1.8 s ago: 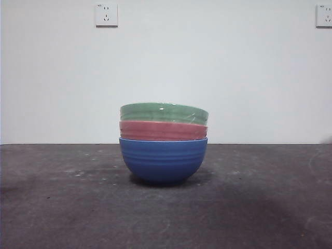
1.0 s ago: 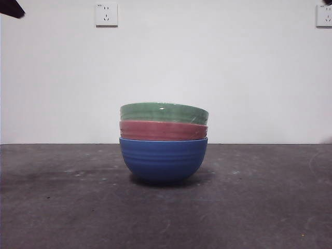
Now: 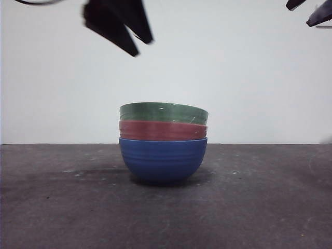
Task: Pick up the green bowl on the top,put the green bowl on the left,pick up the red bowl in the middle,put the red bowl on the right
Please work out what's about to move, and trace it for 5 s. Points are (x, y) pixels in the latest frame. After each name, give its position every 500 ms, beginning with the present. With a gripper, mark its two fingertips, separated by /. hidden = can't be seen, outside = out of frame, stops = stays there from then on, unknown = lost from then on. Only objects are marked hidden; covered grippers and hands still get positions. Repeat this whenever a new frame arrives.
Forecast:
green bowl: (164, 128) (164, 128) (164, 128) (162, 119) (136, 86) (56, 94) (56, 155) (55, 166) stops
red bowl: (163, 145) (163, 145) (163, 145) (161, 145) (158, 145) (158, 145) (158, 145) (158, 145) (158, 145) (163, 143) (204, 84)
left gripper: (150, 42)/(136, 55) (169, 104)/(158, 107) (166, 108)/(162, 108) (166, 100)/(162, 99) (152, 64)/(148, 64) (82, 74)/(78, 72) (81, 131)/(68, 127) (49, 84)/(32, 79) (5, 4)/(0, 2) outside outside
right gripper: (288, 8)/(308, 24) (289, 9)/(309, 25) (290, 10)/(310, 26) (293, 12)/(313, 29) (293, 12)/(313, 29) (293, 12)/(313, 29) (276, 6)/(295, 22) (217, 21)/(235, 34) (144, 86)/(162, 91) (137, 129)/(148, 128) (175, 68)/(179, 66)

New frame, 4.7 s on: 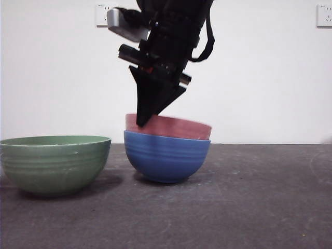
red bowl: (168, 141) (227, 51) (279, 132) (265, 165) stops
right gripper: (140, 126)/(145, 125) (196, 35)/(201, 33) (237, 116)/(241, 113) (217, 136)/(234, 132) (263, 1)/(276, 5) (303, 8)/(312, 17) (326, 16)/(331, 26) (327, 20)/(331, 29) (327, 20)/(331, 29) (327, 22)/(331, 30) (328, 23)/(331, 31)

